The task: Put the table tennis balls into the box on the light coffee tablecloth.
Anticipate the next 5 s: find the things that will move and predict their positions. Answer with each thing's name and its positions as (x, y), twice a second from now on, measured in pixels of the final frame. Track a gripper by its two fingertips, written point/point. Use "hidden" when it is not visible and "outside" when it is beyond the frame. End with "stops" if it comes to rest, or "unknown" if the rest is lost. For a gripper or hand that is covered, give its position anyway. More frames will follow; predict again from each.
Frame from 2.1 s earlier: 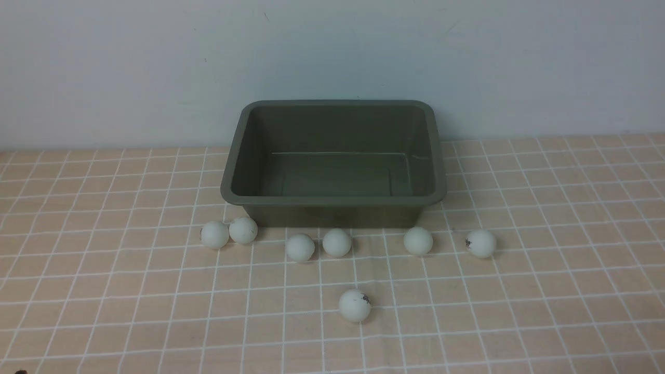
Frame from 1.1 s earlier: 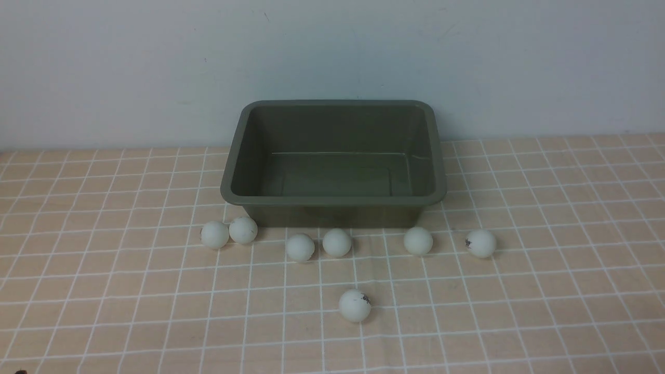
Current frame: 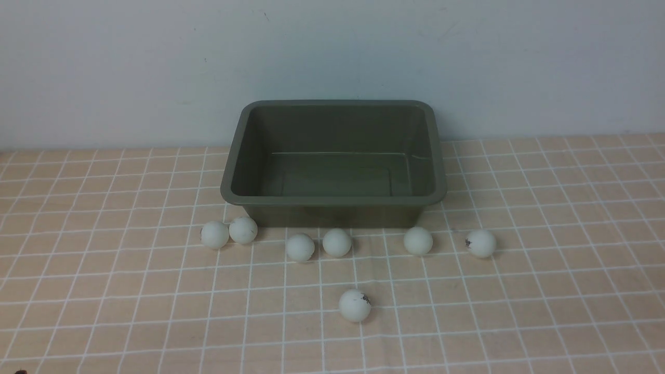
white table tennis ball: (481, 243) (481, 243) (481, 243) (481, 243) (481, 243) (481, 243) (481, 243) (481, 243) hidden hidden (424, 137)
robot's left gripper: outside outside outside/(14, 340) (2, 335)/(24, 329) (35, 316)/(63, 323) (51, 299)/(78, 309) (54, 297)/(81, 307) (58, 303)/(84, 314) (58, 304)/(84, 315) (58, 303)/(84, 314) (62, 312)/(88, 323)
robot's right gripper: outside outside outside outside outside (599, 301)/(611, 288) (562, 247)/(576, 236) (493, 224)/(514, 213) (471, 245)/(495, 232) (471, 244)/(490, 233) (436, 150)/(455, 139)

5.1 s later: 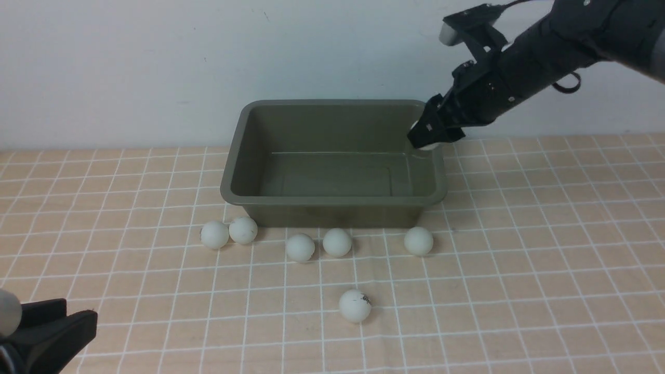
white table tennis ball: (424, 137) (396, 194) (403, 187) (397, 171) (401, 167) (399, 177) stops
white table tennis ball: (419, 241) (419, 241) (419, 241) (419, 241) hidden (406, 235) (400, 234) (397, 234) (396, 236) (396, 239) (395, 242)
robot's left gripper: (62, 312)/(88, 323) (63, 312)/(88, 324) (63, 312)/(88, 324) (62, 312)/(88, 323) (66, 320)/(92, 332) (70, 329)/(95, 342) (73, 335)/(97, 348) (73, 335)/(97, 348) (45, 318)/(72, 324) (87, 260)/(109, 264) (130, 194)/(153, 206)
robot's right gripper: (417, 141)/(435, 132) (392, 152)/(413, 139) (489, 85)/(520, 75) (457, 239)/(487, 227) (404, 247)/(431, 240) (401, 243)/(428, 237) (401, 235)/(428, 228) (404, 240)/(432, 232) (457, 186)/(490, 170) (558, 190)/(564, 186) (562, 195)/(564, 194)

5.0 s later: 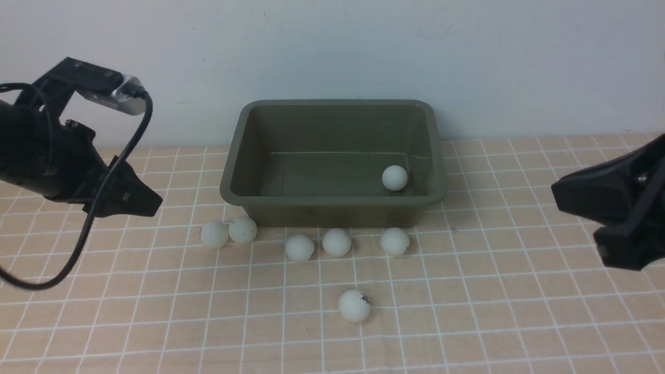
white table tennis ball: (214, 235) (214, 235) (214, 235) hidden hidden hidden (282, 156) (308, 174) (338, 171) (367, 168) (372, 170)
white table tennis ball: (243, 230) (243, 230) (243, 230) (249, 236) (254, 242) (261, 249) (265, 254) (266, 256) hidden hidden hidden
robot's left gripper: (130, 194)/(153, 206) (174, 213)/(195, 228) (185, 216)/(200, 237) (204, 228)/(216, 249) (193, 233)/(203, 251) (234, 139)/(248, 156) (259, 115)/(284, 137) (191, 96)/(220, 103) (186, 163)/(197, 163) (249, 266)/(269, 279) (261, 242)/(283, 269)
robot's right gripper: (562, 195)/(564, 194) (564, 201)/(566, 200) (577, 215)/(579, 213) (579, 214)/(581, 212) (580, 214)/(582, 212) (580, 214)/(582, 212) (584, 226)/(586, 225) (589, 227)/(591, 225) (594, 224)/(596, 223) (594, 224)/(595, 222) (593, 232)/(595, 230)

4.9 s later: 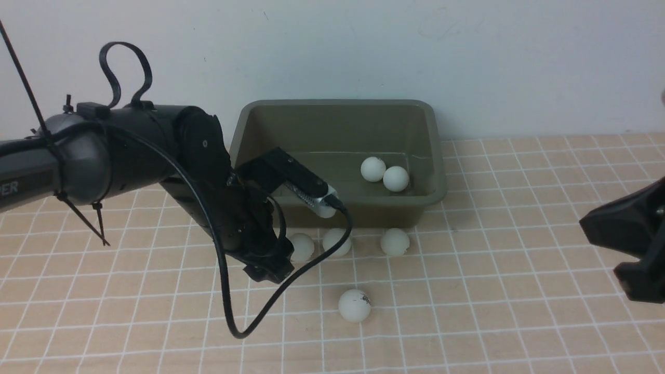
white table tennis ball: (373, 168) (369, 175) stops
white table tennis ball: hidden hidden hidden hidden hidden hidden hidden (309, 190) (316, 180) (324, 173) (332, 173)
robot's left gripper: (259, 251)/(284, 277) (268, 240)/(287, 270) (247, 249)/(269, 275) (254, 234)/(275, 256) (257, 248)/(275, 267) (249, 223)/(270, 242) (287, 158)/(307, 175) (283, 139)/(313, 163) (263, 144)/(280, 151) (258, 285)/(265, 287) (273, 247)/(304, 257)
robot's right gripper: (593, 228)/(595, 227) (596, 242)/(598, 240) (597, 241)/(599, 239) (594, 233)/(596, 232) (595, 233)/(597, 232) (597, 231)/(599, 230) (595, 227)/(597, 225) (596, 228)/(598, 226) (595, 225)/(597, 223) stops

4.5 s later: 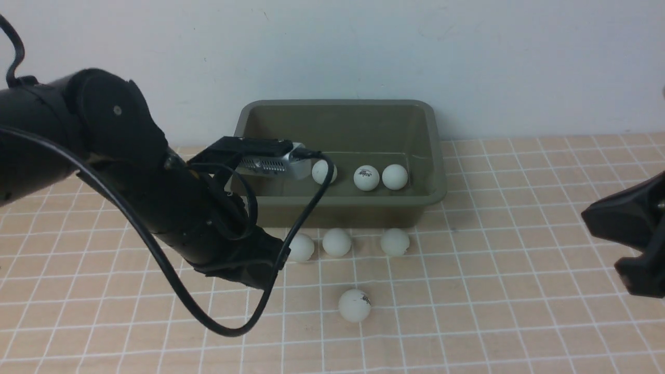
white table tennis ball: (324, 172) (333, 173) (338, 174) stops
white table tennis ball: (300, 247) hidden hidden hidden hidden (364, 216) (334, 202) (296, 185) (304, 205) hidden hidden
robot's left gripper: (263, 280)/(270, 282) (274, 248)/(307, 258) (286, 236)/(315, 244) (296, 239)/(324, 248) (305, 232)/(327, 239) (349, 238)/(370, 247) (306, 135)/(327, 142) (292, 143)/(316, 148) (245, 157)/(246, 157) (262, 298)/(262, 298) (301, 221)/(301, 221)

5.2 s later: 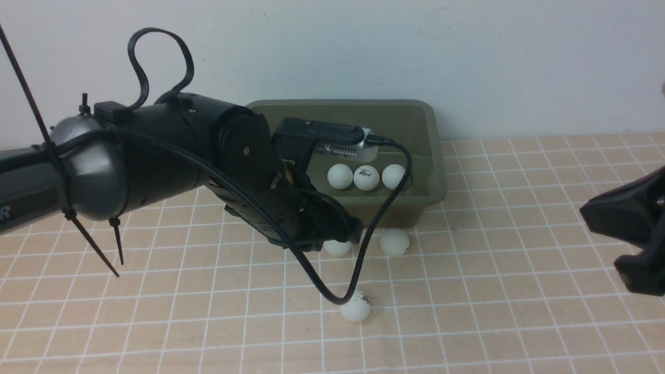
white table tennis ball: (354, 305) (354, 305) hidden hidden hidden hidden hidden (365, 153) (393, 158) (401, 161) (401, 162)
robot's left gripper: (320, 242)/(320, 242) (356, 273)/(361, 276) (346, 284)/(371, 304) (346, 293)/(369, 312) (387, 243)/(408, 259) (310, 120)/(332, 130) (298, 99)/(328, 110) (265, 206)/(281, 211) (293, 287)/(308, 294) (310, 239)/(333, 247) (331, 237)/(364, 247)
robot's right gripper: (593, 216)/(595, 215) (592, 214)/(594, 212) (593, 216)/(595, 215) (593, 216)/(595, 215) (597, 214)/(599, 212) (597, 216)/(599, 214) (601, 222)/(603, 220) (599, 218)/(601, 216) (596, 210)/(598, 208) (599, 206)/(601, 204) (597, 201)/(599, 199)

